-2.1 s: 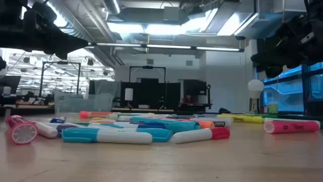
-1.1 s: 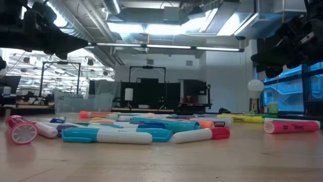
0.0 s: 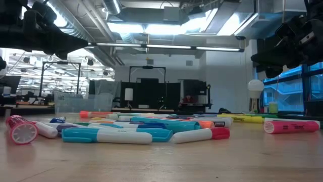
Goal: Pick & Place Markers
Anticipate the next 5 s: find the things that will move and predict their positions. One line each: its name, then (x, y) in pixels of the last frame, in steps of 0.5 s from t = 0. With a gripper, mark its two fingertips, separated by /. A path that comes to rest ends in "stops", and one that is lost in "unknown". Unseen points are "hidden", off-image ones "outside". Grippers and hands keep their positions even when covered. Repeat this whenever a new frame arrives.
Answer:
yellow highlighter: (240, 118) (240, 118) (240, 118) (240, 118) (240, 118) (241, 119) (213, 95) (143, 36) (109, 42) (109, 67) (103, 87)
robot's left gripper: (88, 44)/(87, 44) (88, 44)/(87, 44) (88, 44)/(87, 44) (89, 43)/(89, 42) (90, 41)/(90, 40) (92, 52)/(92, 51) (95, 50)/(95, 50) (94, 55)/(95, 54) (84, 54)/(85, 53) (80, 46)/(82, 45) (80, 50)/(82, 49)
robot's right gripper: (252, 61)/(252, 62) (252, 61)/(252, 61) (251, 50)/(250, 51) (241, 55)/(242, 55) (239, 97)/(241, 98) (243, 125)/(245, 124) (244, 119)/(246, 119) (150, 46)/(150, 50) (93, 43)/(96, 45) (109, 70)/(111, 71) (101, 78)/(106, 80)

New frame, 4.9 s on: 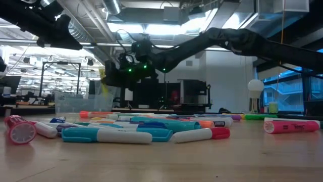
yellow highlighter: (103, 82) (95, 101) (85, 110) (83, 110) (85, 110) (84, 110) (85, 110) (85, 110) (84, 110) stops
blue-grey pen: (205, 115) (205, 115) (205, 115) (205, 115) (205, 115) (205, 115) (200, 114) (174, 109) (124, 95) (87, 92) (85, 108)
robot's left gripper: (80, 50)/(82, 49) (82, 51)/(84, 50) (103, 70)/(104, 70) (146, 66)/(147, 65) (197, 87)/(198, 87) (210, 108)/(214, 110) (206, 118)/(208, 120) (166, 99)/(166, 100) (112, 71)/(113, 72) (86, 85)/(89, 86) (128, 76)/(131, 77)
robot's right gripper: (102, 79)/(105, 81) (110, 70)/(117, 73) (143, 72)/(148, 72) (192, 68)/(198, 71) (227, 70)/(233, 73) (223, 42)/(228, 46) (222, 40)/(228, 43) (218, 36)/(224, 39) (210, 36)/(215, 39) (208, 32)/(213, 35) (210, 21)/(215, 25)

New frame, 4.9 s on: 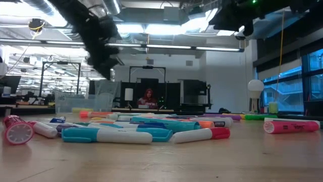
yellow highlighter: (82, 110) (80, 110) (82, 110) (85, 110) (87, 110) stops
purple highlighter: (223, 117) (223, 117) (222, 117) (222, 117) (222, 117) (179, 109) (130, 100) (85, 91) (83, 99) (80, 106) (80, 108)
robot's left gripper: (110, 80)/(113, 81) (187, 81)/(189, 80) (214, 98)/(217, 99) (210, 113)/(213, 113) (208, 118)/(209, 119) (162, 90)/(162, 90) (92, 74)/(93, 75) (74, 86)/(76, 88) (92, 83)/(95, 84) (130, 68)/(132, 68) (117, 87)/(119, 87)
robot's right gripper: (208, 24)/(213, 28) (218, 5)/(221, 13) (217, 8)/(221, 14) (217, 7)/(220, 14) (213, 9)/(217, 15) (213, 11)/(216, 17) (213, 14)/(217, 20) (211, 11)/(215, 18) (217, 38)/(222, 41) (224, 83)/(230, 84) (224, 105)/(228, 103)

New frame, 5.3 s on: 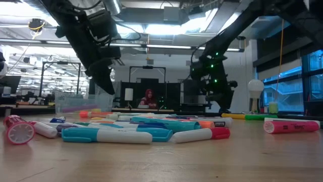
orange highlighter: (237, 116) (238, 116) (211, 105) (184, 94) (164, 82) (149, 70) (142, 56) (139, 56) (122, 68) (98, 84) (91, 99)
green highlighter: (261, 117) (261, 117) (265, 117) (269, 118) (275, 118) (283, 119) (286, 119) stops
robot's left gripper: (111, 94)/(113, 94) (107, 96)/(109, 96) (99, 97)/(101, 98) (107, 91)/(110, 93) (120, 85)/(121, 85) (136, 73)/(138, 68) (141, 62)/(140, 56) (141, 56)/(141, 55) (118, 77)/(119, 77) (89, 86)/(90, 88) (86, 94)/(88, 97)
robot's right gripper: (226, 111)/(230, 108) (231, 119)/(235, 117) (228, 117)/(229, 116) (193, 92)/(194, 92) (143, 75)/(145, 77) (143, 62)/(145, 64) (136, 44)/(137, 47) (136, 42)/(137, 46) (157, 69)/(163, 71) (184, 64)/(189, 63) (224, 48)/(230, 46)

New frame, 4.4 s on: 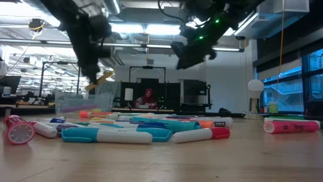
orange highlighter: (99, 81) (92, 96) (87, 107) hidden hidden hidden hidden hidden hidden hidden hidden
green highlighter: (286, 119) (286, 119) (286, 119) (286, 119) (286, 119) (284, 118) (252, 111) (179, 71) (160, 52) (155, 50) (150, 55)
robot's left gripper: (95, 83)/(95, 84) (86, 94)/(87, 96) (116, 76)/(119, 78) (129, 67)/(130, 69) (126, 65)/(127, 68) (124, 65)/(124, 68) (126, 69)/(125, 69) (151, 63)/(151, 60) (157, 57)/(156, 54) (156, 56)/(155, 52) (148, 64)/(148, 62)
robot's right gripper: (177, 69)/(183, 68) (211, 47)/(217, 46) (257, 78)/(259, 76) (271, 95)/(270, 93) (282, 113)/(276, 110) (278, 123)/(276, 122) (235, 106)/(236, 106) (180, 56)/(181, 59) (159, 36)/(159, 39) (157, 30)/(157, 33) (157, 40)/(159, 45)

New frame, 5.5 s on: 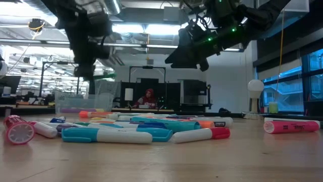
green highlighter: (99, 77) (94, 90) (84, 106) (87, 106) stops
orange highlighter: hidden hidden hidden hidden hidden (299, 129) (223, 88) (189, 70) (174, 63) (173, 72) (137, 74)
pink highlighter: (291, 127) (291, 127) (291, 127) (291, 127) (291, 127) (289, 126) (280, 124) (275, 123) stops
robot's left gripper: (91, 79)/(91, 81) (80, 86)/(81, 90) (96, 74)/(99, 78) (114, 81)/(115, 82) (111, 80)/(113, 81) (111, 76)/(113, 76) (141, 69)/(140, 68) (171, 65)/(170, 62) (179, 59)/(177, 53) (177, 63)/(176, 61) (138, 82)/(138, 82)
robot's right gripper: (165, 63)/(171, 67) (169, 62)/(173, 68) (231, 96)/(234, 99) (292, 83)/(285, 90) outside outside (210, 85)/(209, 85) (178, 63)/(179, 65) (170, 66)/(171, 68) (168, 63)/(170, 67) (178, 80)/(185, 85)

